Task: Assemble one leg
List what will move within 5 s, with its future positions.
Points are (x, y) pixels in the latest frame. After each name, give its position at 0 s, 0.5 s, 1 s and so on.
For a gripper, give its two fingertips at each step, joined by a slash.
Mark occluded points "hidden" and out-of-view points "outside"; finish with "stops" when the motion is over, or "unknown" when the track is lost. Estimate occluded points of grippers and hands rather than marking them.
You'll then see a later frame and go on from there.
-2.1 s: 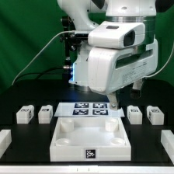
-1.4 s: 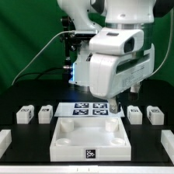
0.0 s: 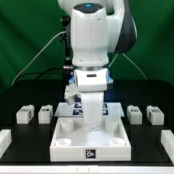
white square tabletop: (90, 138) (91, 138) (97, 139) (117, 145) (131, 149) stops
gripper: (93, 130)/(92, 120) (92, 125)/(92, 124) (92, 125)/(92, 124) (121, 132)/(120, 131) (130, 137)/(129, 136) (130, 139)/(128, 134) (130, 143)/(127, 130) (130, 143)/(127, 130) (135, 123)/(140, 113) (141, 115)/(159, 108) (142, 112)/(167, 108)

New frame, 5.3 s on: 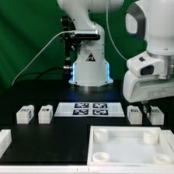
white table leg with tags: (155, 115) (155, 115) (155, 115) (155, 115) (158, 115) (159, 115) (158, 107) (151, 80) (146, 82) (143, 92) (147, 105)
gripper: (152, 113)/outside (157, 108)/outside (149, 111)/(171, 108) (148, 114)/(171, 110) (149, 116)/(168, 113) (154, 115)/(164, 113) (153, 112)/(162, 110) (144, 81)/(156, 78) (143, 80)/(155, 79) (142, 91)/(158, 90) (134, 100)/(149, 99)

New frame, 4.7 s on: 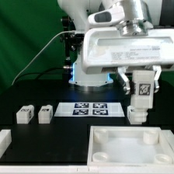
white table leg with tags: (142, 96) (151, 111) (160, 126) (165, 135) (164, 140) (164, 142) stops
gripper: (134, 93)/(150, 92) (143, 108)/(159, 106) (155, 128)/(170, 125) (157, 133)/(172, 130) (155, 141)/(170, 138) (155, 143)/(172, 139) (147, 144)/outside (147, 144)/outside (142, 135)/outside (150, 136)/outside (157, 134)/outside

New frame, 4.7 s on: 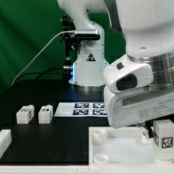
gripper: (154, 136)/outside (157, 133)/outside (164, 134)/outside (164, 132)/outside (153, 130)/outside (147, 146)/outside (158, 144)/outside (155, 141)/(170, 145) (161, 138)/(165, 145) (156, 133)/outside (152, 136)/outside

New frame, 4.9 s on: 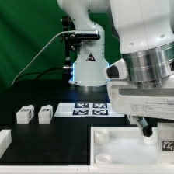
gripper: (150, 136)/outside (157, 138)/outside (163, 136)/outside (170, 136)/outside (161, 135)/outside (153, 138)/outside (148, 143)/outside (156, 141)/(172, 143) (160, 138)/(167, 144) (163, 137)/(160, 142) (161, 137)/(157, 142)

